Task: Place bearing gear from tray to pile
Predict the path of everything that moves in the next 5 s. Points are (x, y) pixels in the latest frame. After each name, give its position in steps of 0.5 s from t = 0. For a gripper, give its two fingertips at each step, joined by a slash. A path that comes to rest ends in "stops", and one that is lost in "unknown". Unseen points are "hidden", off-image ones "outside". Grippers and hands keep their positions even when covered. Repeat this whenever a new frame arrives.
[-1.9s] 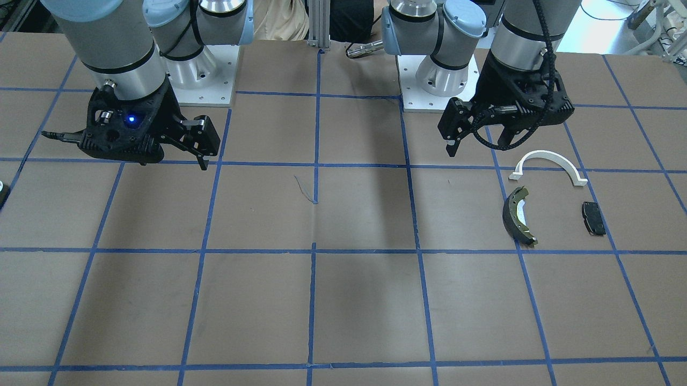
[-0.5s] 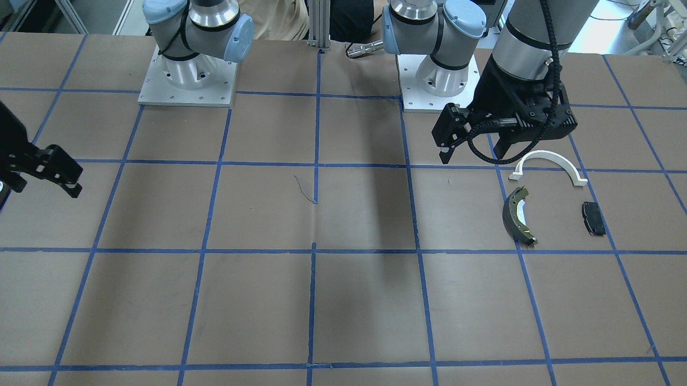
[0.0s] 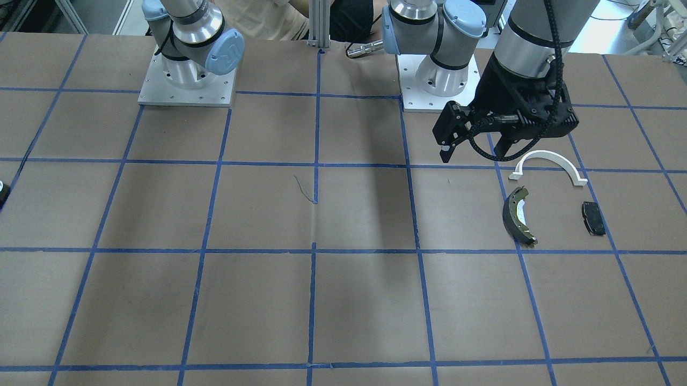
robot's right gripper: outside outside outside outside outside outside outside outside (72, 265)/(60, 266) (202, 243)/(191, 244) (303, 221)/(293, 220)

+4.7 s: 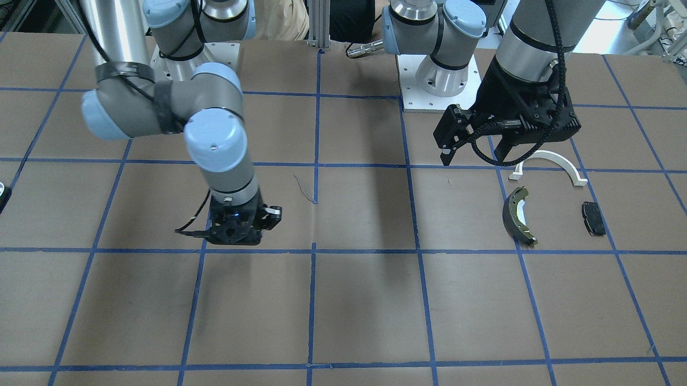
robot's left gripper: (495, 159)/(446, 162) (496, 157)/(447, 161) (491, 160)/(442, 163) (435, 176)/(390, 178) (370, 192)/(331, 195) (353, 197)/(317, 201) (343, 210)/(308, 214) (344, 215)/(311, 218) (335, 219)/(320, 220) (333, 219)/(324, 219) (371, 219)/(361, 220)
robot's right gripper: (257, 233)/(246, 233) (326, 211)/(316, 211) (328, 216)/(305, 215) (257, 236)/(215, 232) (128, 249)/(79, 250) (42, 260)/outside outside outside outside outside outside

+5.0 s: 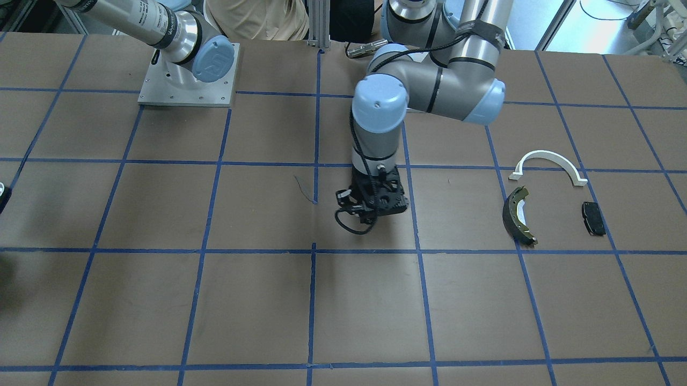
robot's left gripper: (371, 219)/(361, 220) (475, 221)/(464, 221) (558, 208)/(548, 207) (571, 206)/(561, 205) (586, 213)/(557, 210) (581, 199)/(538, 197) (507, 150)/(457, 154) (492, 134)/(439, 133) stops
robot's right gripper: outside outside outside outside outside outside outside (90, 257)/(78, 259) (201, 231)/(190, 232) (291, 222)/(281, 222) (339, 229)/(329, 228)

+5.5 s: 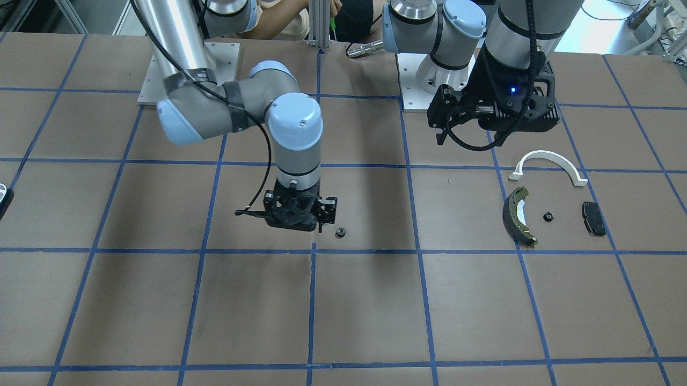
robot's left gripper: (493, 143)/(441, 142) (426, 198)/(380, 198) (370, 216)/(333, 217) (353, 225)/(317, 225) (352, 233)/(316, 232) (353, 234)/(317, 234) (349, 238)/(334, 238) (350, 239)/(340, 239) (413, 225)/(402, 225) (515, 211)/(504, 210) (566, 211)/(556, 209)
robot's right gripper: (318, 228)/(287, 224) (227, 219)/(180, 215) (178, 165)/(120, 163) (180, 147)/(121, 147) (166, 146)/(106, 146) (171, 148)/(111, 148) (178, 150)/(120, 150) (170, 151)/(112, 149) stops

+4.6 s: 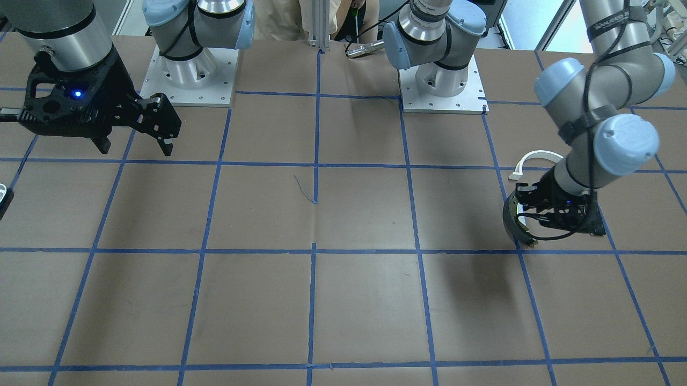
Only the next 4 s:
robot's left gripper: (532, 210)/(522, 208) (567, 212)/(557, 210) (565, 217)/(556, 215) (579, 219)/(547, 212) (583, 215)/(543, 207) (552, 162)/(504, 162) (506, 136)/(452, 137) (491, 145)/(438, 143) (491, 142)/(438, 140)

